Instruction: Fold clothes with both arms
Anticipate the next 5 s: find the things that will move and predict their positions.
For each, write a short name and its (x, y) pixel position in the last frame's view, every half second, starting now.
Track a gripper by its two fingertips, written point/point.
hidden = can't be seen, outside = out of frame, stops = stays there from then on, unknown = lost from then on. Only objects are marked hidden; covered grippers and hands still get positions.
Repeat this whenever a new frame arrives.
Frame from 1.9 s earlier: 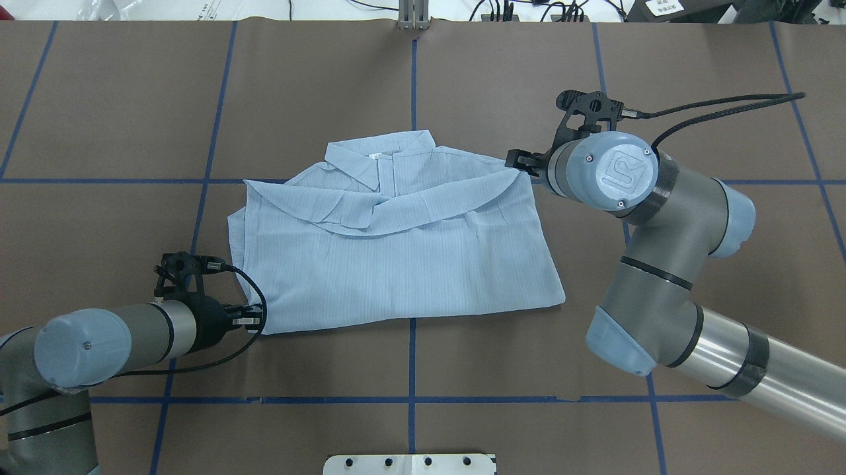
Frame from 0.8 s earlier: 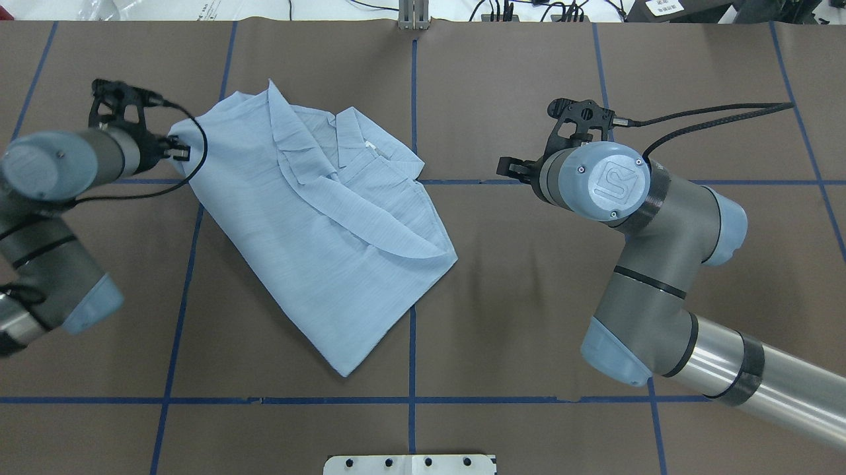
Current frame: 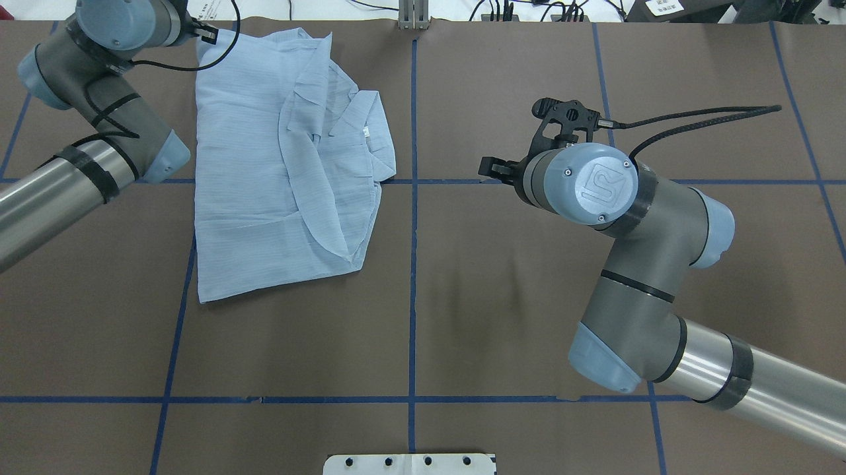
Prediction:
robot's left gripper: (187, 23)/(203, 29) (152, 34)/(196, 54) (138, 46)/(184, 66) (136, 50)/(182, 69) (137, 55)/(183, 72) (137, 57)/(184, 74) (135, 60)/(181, 77) (132, 62)/(178, 79) (129, 64)/(175, 81) (124, 67)/(170, 84) (123, 68)/(170, 84)
robot's right gripper: (495, 171)/(545, 185) (449, 156)/(496, 177) (382, 153)/(420, 181) (362, 165)/(397, 190) (361, 159)/(393, 180) (362, 164)/(391, 184) (363, 172)/(387, 187) (365, 173)/(384, 185) (372, 178)/(372, 178) (371, 174)/(371, 174) (365, 169)/(386, 181)

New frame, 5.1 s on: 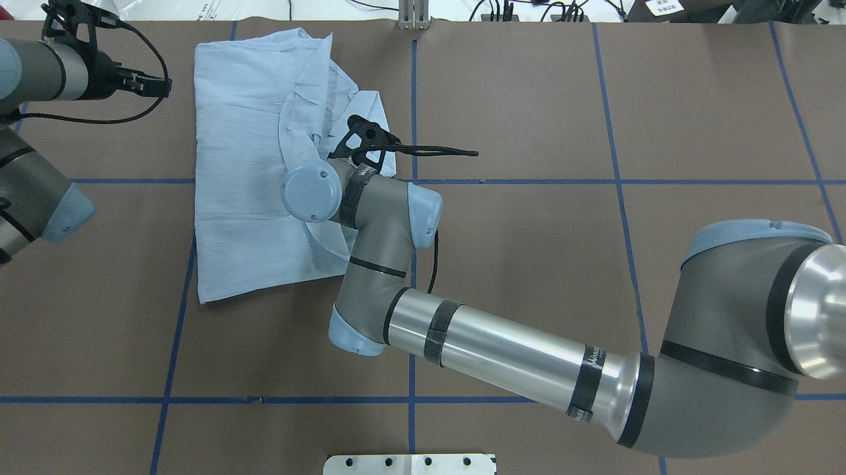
light blue shirt: (283, 165) (283, 165) (283, 165) (283, 165) (330, 181) (381, 205) (398, 212) stops
robot's right gripper: (366, 170)/(387, 182) (373, 173)/(391, 183) (379, 176)/(381, 177) (378, 164)/(379, 164) (440, 192)/(441, 193) (482, 228)/(483, 228) (487, 226)/(497, 231) (424, 191)/(470, 206) (388, 183)/(433, 191) (385, 193)/(428, 194) (395, 197)/(437, 193)

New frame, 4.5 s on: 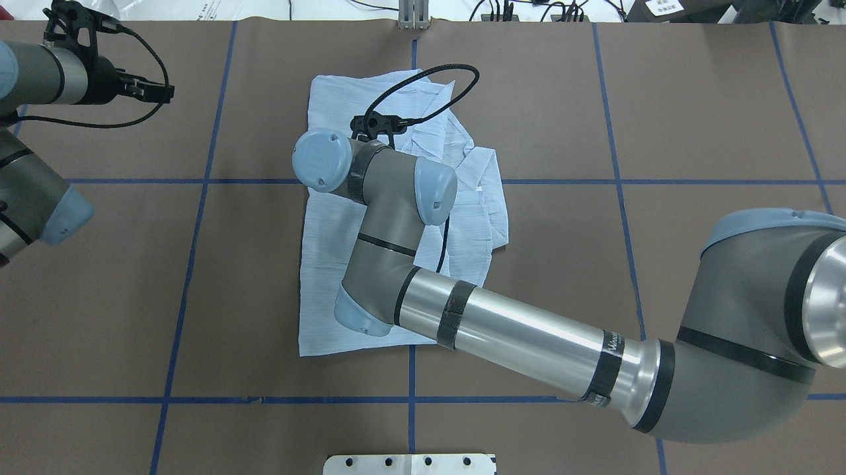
robot's left gripper: (127, 75)/(172, 91) (126, 75)/(172, 91) (127, 75)/(173, 91) (128, 74)/(174, 91) (128, 75)/(173, 91) (141, 82)/(184, 97) (180, 142)/(220, 152) (249, 242)/(289, 242) (280, 312)/(321, 302) (297, 345)/(337, 334) (297, 348)/(334, 339)
robot's right gripper: (385, 193)/(428, 194) (395, 197)/(437, 193) (405, 197)/(447, 192) (437, 200)/(479, 191) (515, 207)/(562, 193) (523, 197)/(577, 184) (511, 204)/(570, 202) (505, 218)/(556, 234) (495, 229)/(543, 254) (491, 236)/(538, 261) (489, 239)/(536, 264)

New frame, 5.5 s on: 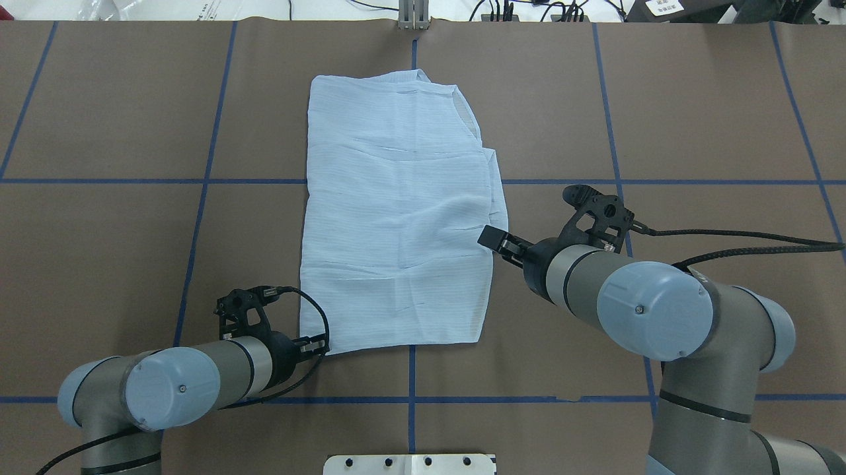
robot's left gripper: (306, 346)/(330, 340) (310, 345)/(326, 340) (324, 339)/(325, 339) (329, 337)/(330, 337) stops
robot's right gripper: (489, 239)/(536, 264) (489, 240)/(536, 264) (480, 256)/(526, 283) (459, 295)/(497, 329) (439, 307)/(468, 342) (433, 313)/(460, 347) (432, 313)/(460, 346) (432, 313)/(459, 346) (416, 312)/(442, 344) (412, 308)/(436, 339) (425, 317)/(427, 319)

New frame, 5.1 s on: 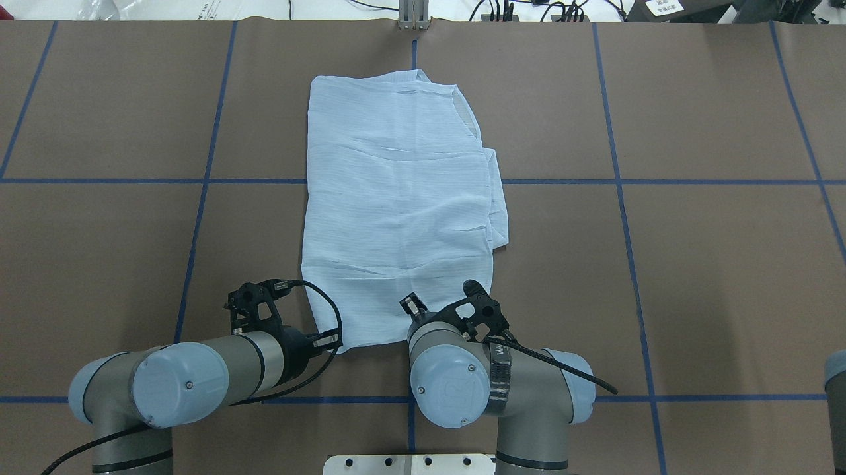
light blue shirt: (399, 211) (401, 210) (404, 235) (406, 278) (404, 274) (401, 255) (398, 243) (397, 237) stops
robot's left gripper: (332, 338)/(333, 338) (343, 336)/(343, 336) (356, 342)/(357, 342) (346, 379)/(347, 378) (341, 329)/(342, 328) (326, 228)/(327, 228) (317, 179)/(318, 179) (317, 172)/(318, 172) (304, 163)/(318, 163) (265, 158)/(311, 164) (258, 157)/(305, 166)
robot's right gripper: (425, 317)/(427, 318) (428, 308)/(429, 309) (441, 326)/(442, 327) (451, 364)/(452, 366) (442, 325)/(444, 326) (418, 244)/(420, 245) (405, 191)/(406, 192) (403, 168)/(404, 169) (392, 144)/(419, 161) (386, 141)/(429, 166) (425, 167)/(468, 185)

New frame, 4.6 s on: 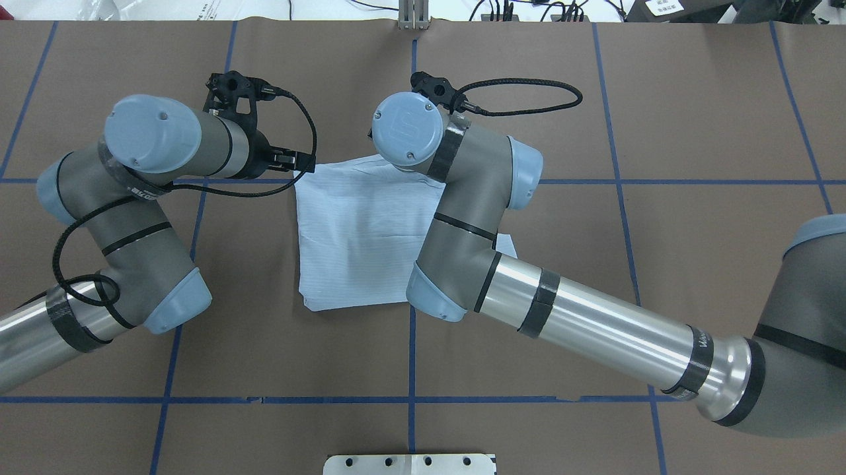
robot's left gripper: (261, 158)/(308, 165) (258, 157)/(305, 166) (258, 157)/(305, 166) (258, 157)/(305, 165) (258, 156)/(306, 165) (253, 159)/(301, 168) (188, 184)/(237, 199) (19, 165)/(67, 196) outside outside outside
robot's right gripper: (394, 147)/(436, 170) (438, 179)/(483, 195) (455, 231)/(504, 245) (457, 251)/(504, 265) (461, 258)/(508, 271) (469, 243)/(519, 256) (544, 208)/(601, 212) (745, 184)/(805, 171) outside outside outside

